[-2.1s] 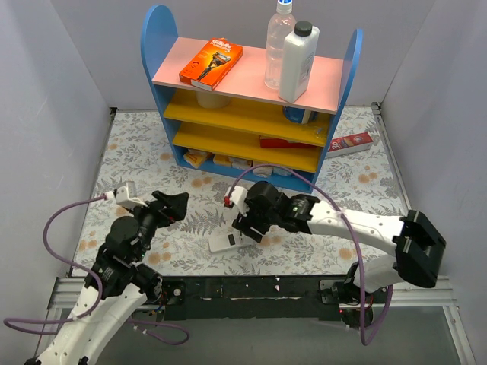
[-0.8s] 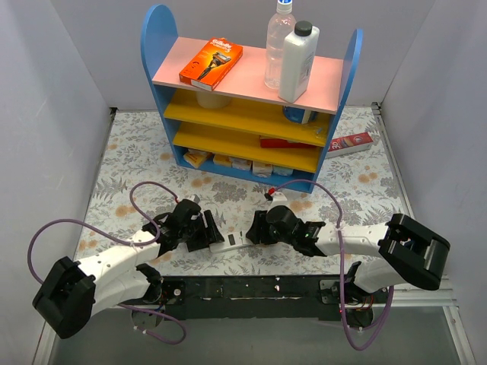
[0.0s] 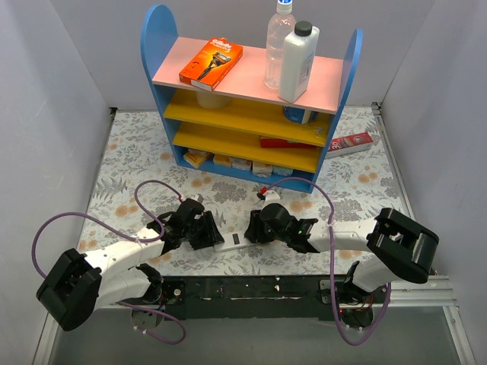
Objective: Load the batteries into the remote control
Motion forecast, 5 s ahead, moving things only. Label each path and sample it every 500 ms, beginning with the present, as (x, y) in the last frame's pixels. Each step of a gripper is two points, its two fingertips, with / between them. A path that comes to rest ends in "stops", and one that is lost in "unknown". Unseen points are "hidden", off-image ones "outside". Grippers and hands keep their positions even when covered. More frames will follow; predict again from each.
white battery cover: (250, 237) (252, 237) (254, 237) (256, 236) (259, 236) (261, 235) (262, 234) (261, 221) (264, 208) (262, 211) (260, 211)
robot's left gripper: (213, 243)/(222, 240) (214, 243)/(222, 240) (215, 243)/(222, 241) (216, 243)/(223, 241) (217, 244)/(223, 241) (217, 243)/(224, 241) (215, 243)/(228, 238) (214, 219)/(231, 219) (231, 212)/(243, 231) (249, 207)/(261, 237) (255, 202)/(267, 231)
robot's right gripper: (245, 234)/(253, 232) (249, 231)/(254, 231) (256, 231)/(259, 232) (258, 230)/(259, 230) (260, 229)/(261, 229) (259, 228)/(259, 228) (259, 226)/(259, 226) (255, 215)/(255, 215) (263, 206)/(263, 206) (260, 210)/(260, 210) (259, 210)/(259, 210)

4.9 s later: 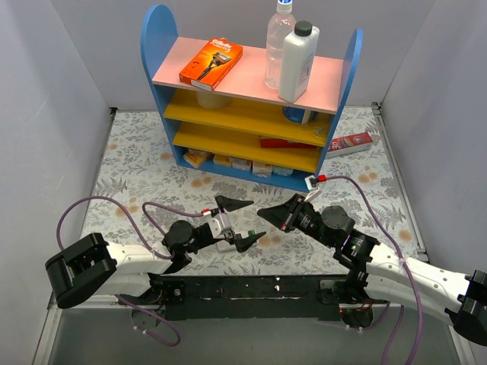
white battery cover: (260, 211) (260, 211) (260, 209) (262, 207) hidden hidden hidden (263, 235) (261, 237) (259, 239) (257, 240)
robot's left gripper: (254, 202)/(266, 232) (256, 202)/(268, 227) (259, 207)/(266, 222) (261, 203)/(269, 216) (256, 221)/(264, 233) (255, 225)/(263, 238) (254, 226)/(262, 239) (245, 220)/(260, 238) (215, 226)/(237, 230) (205, 234)/(221, 229) (211, 240)/(224, 236)
robot's right gripper: (259, 211)/(259, 211) (258, 210)/(258, 210) (258, 209)/(258, 209) (261, 204)/(268, 203) (264, 210)/(274, 206) (258, 223)/(265, 221) (255, 228)/(259, 226) (260, 229)/(261, 229) (261, 231)/(262, 231) (256, 231)/(256, 231) (256, 235)/(256, 235)

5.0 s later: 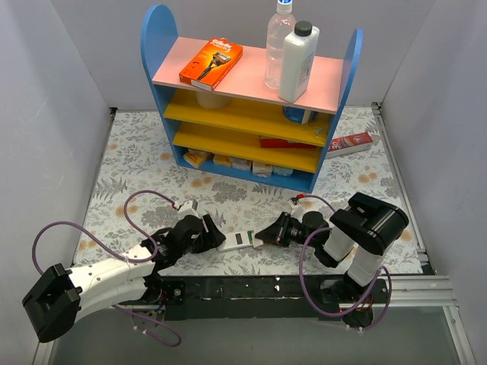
white battery cover: (257, 240) (260, 240) (264, 232) (264, 234) (268, 232) (269, 231) (269, 231) hidden hidden hidden hidden
robot's left gripper: (211, 240)/(224, 236) (213, 240)/(225, 236) (205, 235)/(219, 230) (188, 211)/(205, 205) (167, 204)/(186, 198) (164, 206)/(184, 201) (158, 205)/(178, 200) (153, 204)/(174, 199) stops
robot's right gripper: (256, 235)/(256, 235) (259, 236)/(259, 236) (264, 224)/(264, 224) (263, 228)/(265, 230) (266, 217)/(275, 221) (273, 222)/(292, 223) (272, 218)/(284, 198) (274, 243)/(274, 219) (269, 240)/(267, 218) (268, 241)/(265, 221) (269, 243)/(268, 226)

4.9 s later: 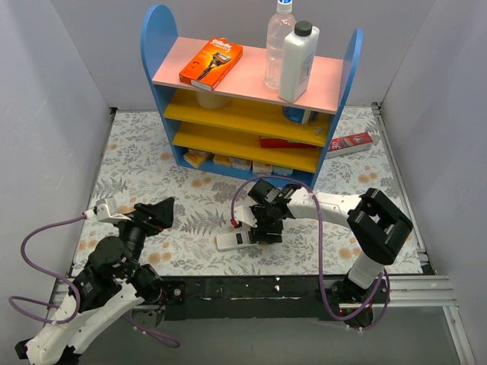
robot's right gripper: (269, 243)/(267, 226) (271, 243)/(270, 227) (273, 242)/(272, 229) (266, 238)/(264, 225) (260, 238)/(258, 225) (258, 241)/(255, 227) (256, 242)/(254, 229) stops

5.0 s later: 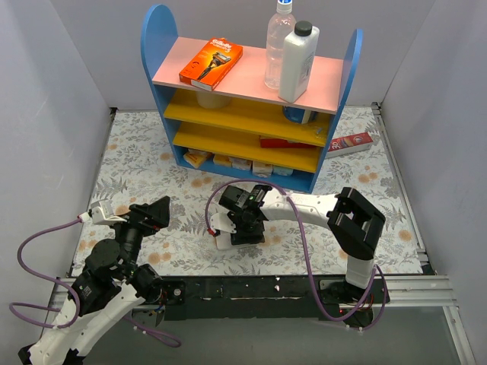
robot's left gripper: (145, 203)/(166, 195) (146, 203)/(166, 195) (166, 204)/(189, 197) (193, 223)/(216, 215) (205, 240)/(224, 233) (211, 243)/(226, 237) (213, 245)/(225, 240) (218, 248)/(225, 245) stops
robot's right gripper: (255, 243)/(252, 228) (253, 245)/(251, 227) (256, 218)/(270, 198) (256, 216)/(275, 208) (251, 229)/(267, 225) (253, 231)/(264, 228) (252, 234)/(262, 231) (251, 236)/(259, 234) (252, 237)/(258, 236) (252, 238)/(258, 237) (252, 246)/(259, 244)

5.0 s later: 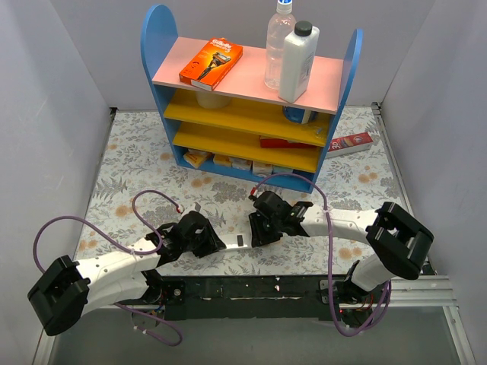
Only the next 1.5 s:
robot's left gripper: (219, 249)/(225, 246) (218, 249)/(226, 245) (206, 242)/(227, 231) (154, 198)/(173, 186)
robot's right gripper: (252, 246)/(259, 244) (251, 251)/(262, 246) (264, 226)/(285, 220) (323, 196)/(348, 198)

